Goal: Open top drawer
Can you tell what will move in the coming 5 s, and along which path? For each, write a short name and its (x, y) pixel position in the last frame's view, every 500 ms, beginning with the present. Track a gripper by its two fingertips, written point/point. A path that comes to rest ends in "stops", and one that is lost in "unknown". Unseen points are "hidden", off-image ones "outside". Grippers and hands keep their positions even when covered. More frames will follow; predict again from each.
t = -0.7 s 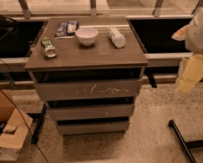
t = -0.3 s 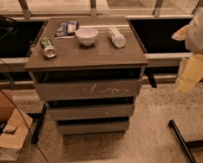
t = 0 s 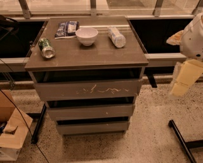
gray scratched drawer: (88, 87) (88, 87) (88, 87) (88, 87) (88, 87) (88, 87) (88, 87) (88, 87) (88, 87) (88, 93) (88, 97)
robot gripper with yellow fingers: (167, 42)/(172, 97) (150, 52)/(155, 102) (136, 62)/(138, 105) (126, 69)/(126, 106) (124, 71)/(124, 107) (118, 72)/(117, 106) (114, 74)/(113, 104) (111, 76)/(111, 101) (109, 79)/(108, 98) (110, 89)/(110, 98) (112, 95)/(113, 106)

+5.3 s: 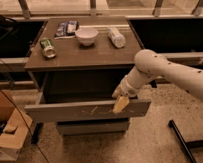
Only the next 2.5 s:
gray scratched drawer: (88, 99) (88, 99) (88, 99) (88, 100) (88, 102) (88, 106)
robot gripper with yellow fingers: (113, 96)/(115, 112) (115, 89)/(118, 118) (116, 91)/(120, 122) (118, 95)/(121, 124) (119, 103)/(121, 124) (120, 112)/(121, 125)

